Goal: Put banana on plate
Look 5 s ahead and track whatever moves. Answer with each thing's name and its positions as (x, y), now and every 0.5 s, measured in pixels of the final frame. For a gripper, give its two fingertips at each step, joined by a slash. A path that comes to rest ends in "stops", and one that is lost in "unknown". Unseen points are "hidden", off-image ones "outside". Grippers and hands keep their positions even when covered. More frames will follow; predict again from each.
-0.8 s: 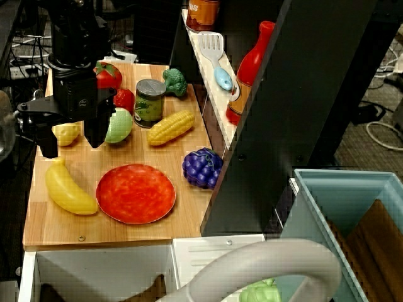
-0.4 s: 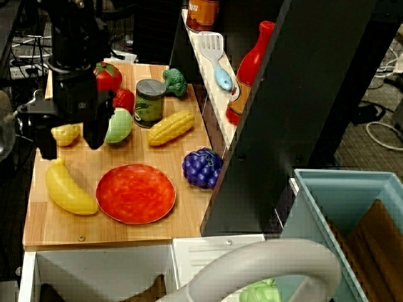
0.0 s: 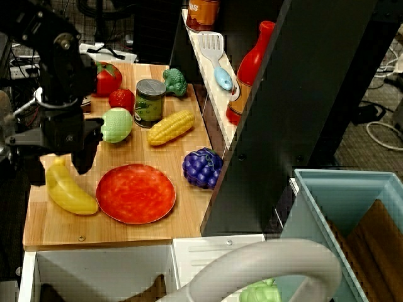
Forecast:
yellow banana: (67, 191) (67, 191) (74, 188) (77, 179) (86, 178) (97, 180) (108, 182) (125, 182) (148, 173) (144, 175) (131, 183)
red plate: (136, 194) (136, 194) (145, 189) (149, 187) (149, 187) (149, 187) (149, 187) (149, 187) (149, 187) (148, 186) (146, 187)
black robot gripper: (38, 184)/(82, 173) (37, 189)/(77, 175) (43, 191)/(77, 176) (46, 185)/(76, 172) (54, 184)/(83, 171) (64, 185)/(93, 173) (74, 187)/(103, 174) (91, 186)/(120, 173) (116, 173)/(143, 162) (123, 167)/(152, 157) (120, 167)/(152, 158)

